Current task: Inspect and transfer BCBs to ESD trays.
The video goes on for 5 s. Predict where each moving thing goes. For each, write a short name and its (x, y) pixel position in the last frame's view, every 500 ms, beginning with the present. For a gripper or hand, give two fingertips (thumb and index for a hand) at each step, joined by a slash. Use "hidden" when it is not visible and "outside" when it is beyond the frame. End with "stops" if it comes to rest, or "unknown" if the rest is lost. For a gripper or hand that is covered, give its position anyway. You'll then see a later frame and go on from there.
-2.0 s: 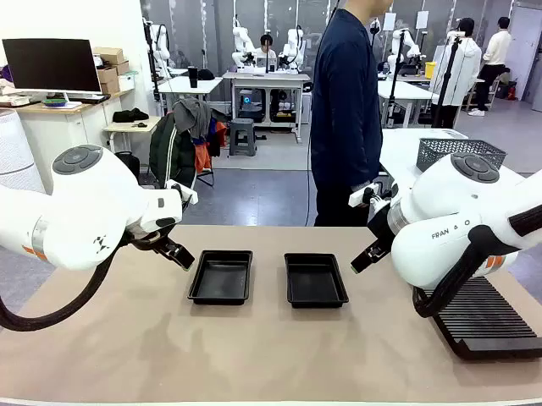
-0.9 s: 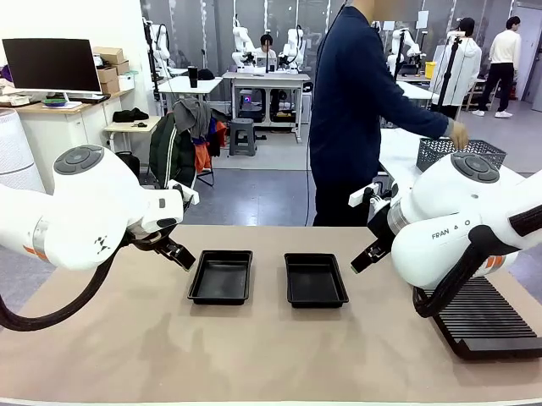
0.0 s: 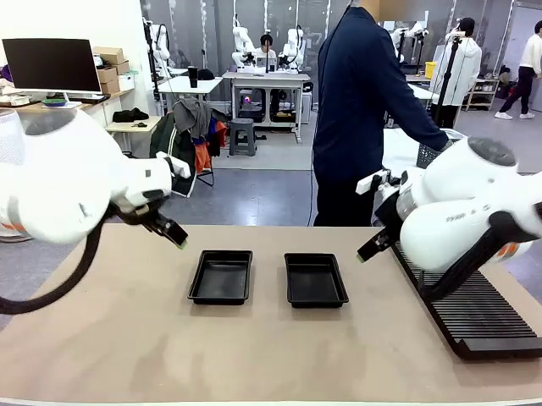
green circuit board: hidden (464, 105) (435, 103) (437, 104) (442, 109) (443, 117) stops
hand on the left: (457, 154)/(462, 159) (472, 101)/(477, 106) (437, 101)/(442, 107) (434, 101)/(437, 108) (426, 111)/(426, 118) (410, 133)/(411, 139) (409, 129)/(409, 134) (434, 111)/(437, 116) (442, 109)/(444, 117) stops
hand on the right: outside outside outside (433, 101)/(444, 94) (436, 105)/(454, 94) (435, 118)/(456, 104) (434, 119)/(456, 104) (432, 116)/(446, 108) outside outside outside
robot's left gripper: (181, 248)/(154, 230) (155, 194)/(123, 186) (117, 141)/(76, 145) (91, 127)/(50, 142) (69, 121)/(31, 144) (67, 109)/(29, 135) stops
robot's right gripper: (387, 241)/(362, 258) (446, 219)/(420, 227) outside/(514, 172) outside outside outside outside outside outside stops

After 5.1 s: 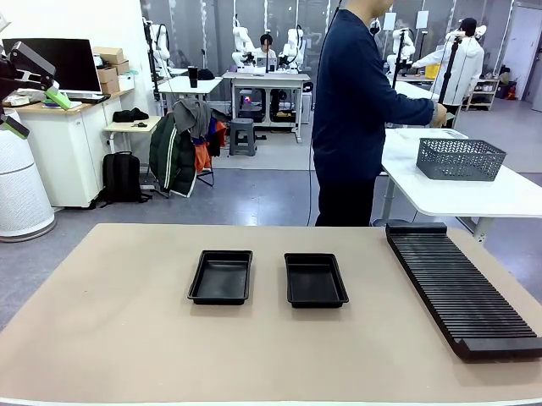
green circuit board: (445, 116) (446, 115) (451, 104) (439, 107) (437, 111) (437, 110) (432, 105) (407, 107) (400, 142) (438, 192) (440, 252)
hand on the left: (445, 111)/(445, 119) (446, 113)/(448, 121) (448, 100)/(451, 108) (440, 112)/(450, 110) (439, 115)/(448, 113) (439, 114)/(448, 112) (436, 107)/(442, 107) (407, 106)/(407, 116) (344, 151)/(345, 161) (292, 196)/(295, 200) (280, 203)/(279, 208)
hand on the right: outside (415, 104)/(423, 101) (412, 102)/(418, 101) outside outside outside outside (406, 101)/(416, 104) (405, 132)/(411, 136) (445, 177)/(449, 182) (449, 235)/(450, 241)
robot's left gripper: (67, 111)/(28, 136) (69, 108)/(29, 132) (66, 103)/(25, 126) (62, 112)/(21, 136) (64, 109)/(23, 133) (70, 107)/(29, 130) (77, 104)/(39, 125) stops

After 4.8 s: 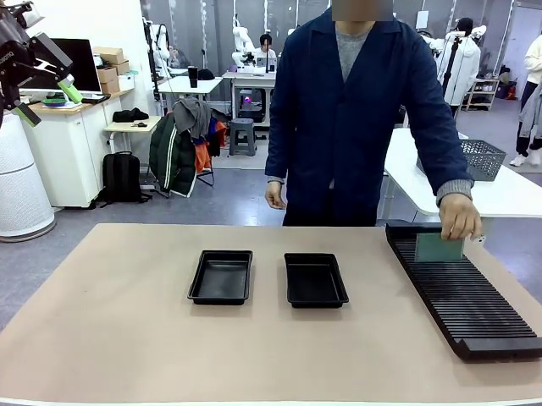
green circuit board: (440, 248) (441, 257) (442, 263) stops
hand on the left: (282, 202)/(280, 208) (277, 203)/(278, 209) (273, 209)/(273, 214) (266, 220)/(263, 224) (300, 222)/(295, 227) (342, 212)/(337, 219) (390, 169)/(388, 176) (443, 134)/(444, 141) (464, 147)/(466, 153) (463, 150)/(469, 154) (465, 132)/(471, 136)
hand on the right: (449, 233)/(445, 239) (450, 238)/(458, 245) (428, 224)/(440, 230) (387, 196)/(393, 199) outside outside outside outside outside outside outside
robot's right gripper: outside outside outside outside outside outside (526, 174)/(522, 189) (483, 200)/(490, 226) (453, 212)/(463, 240) (442, 227)/(453, 254) (443, 235)/(454, 262)

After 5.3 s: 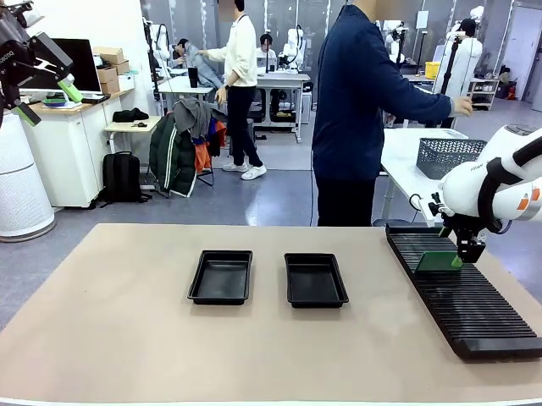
green circuit board: (442, 263) (442, 263) (442, 263) (442, 263) (442, 263) (442, 263) (442, 262) (441, 261) (451, 250) (484, 218) (514, 183)
hand on the left: (468, 101)/(472, 108) (442, 101)/(446, 108) (428, 115)/(428, 122) (416, 125)/(415, 131) (413, 122)/(412, 129) (424, 112)/(423, 120) (437, 109)/(436, 117) (442, 108)/(447, 112) (444, 107)/(451, 109) (443, 107)/(451, 110) (443, 111)/(447, 117)
hand on the right: outside outside outside (436, 114)/(456, 95) (436, 115)/(457, 99) (434, 113)/(451, 104) (431, 110)/(442, 106) (431, 108)/(440, 104) stops
robot's right gripper: (445, 238)/(456, 265) (444, 239)/(455, 265) (443, 240)/(454, 266) (444, 248)/(454, 269) (445, 251)/(452, 267) (445, 253)/(450, 263) (447, 258)/(448, 261) (449, 261)/(449, 262) (451, 257)/(452, 258) (491, 219)/(491, 220) (535, 178)/(535, 178)

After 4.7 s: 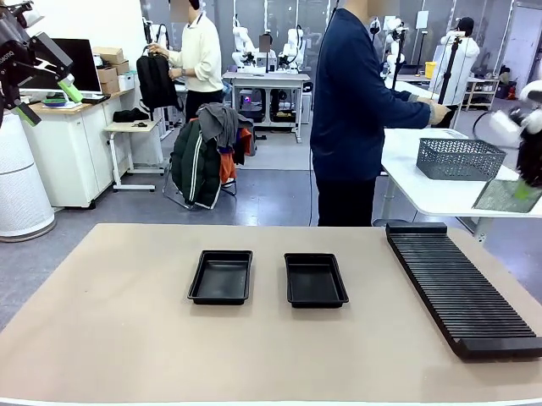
green circuit board: (508, 196) (518, 173) (518, 173) (511, 177) (474, 182) (386, 189) (316, 204) (269, 233) (235, 245) (217, 258) (215, 267)
hand on the left: (443, 107)/(450, 110) (443, 114)/(445, 121) (446, 98)/(453, 110) (442, 106)/(448, 108) (438, 111)/(445, 108) (421, 118)/(426, 120) outside (436, 129)/(434, 136) outside outside (357, 193)/(353, 200)
hand on the right: (430, 107)/(440, 104) (429, 107)/(438, 103) (406, 105)/(413, 102) outside outside (395, 100)/(401, 95) outside outside outside outside outside
robot's right gripper: (516, 198)/(516, 199) (535, 174)/(535, 175) (535, 174)/(536, 175) (535, 174)/(536, 175) (489, 190)/(489, 190) (391, 194)/(391, 193) (321, 207)/(320, 206) (271, 236)/(271, 235) (237, 247)/(237, 246) (219, 258)/(218, 258) (218, 269)/(217, 269)

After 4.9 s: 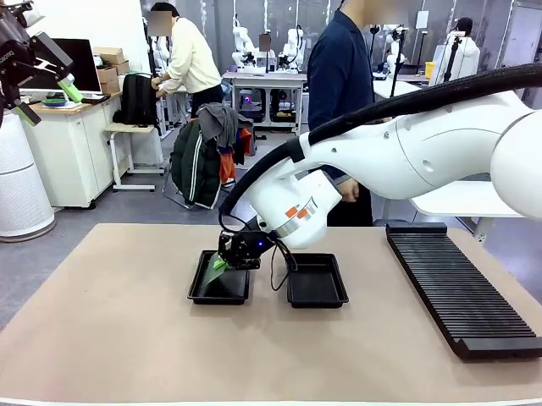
green circuit board: (215, 266) (215, 269) (215, 271) (216, 271) (216, 274) (217, 276) (220, 278) stops
robot's right gripper: (217, 268)/(216, 268) (218, 271)/(217, 271) (217, 270)/(216, 269) (217, 270)/(217, 269) (221, 274)/(215, 270) (230, 276)/(216, 267) (253, 264)/(226, 251) (277, 252)/(241, 243) (282, 246)/(244, 240) stops

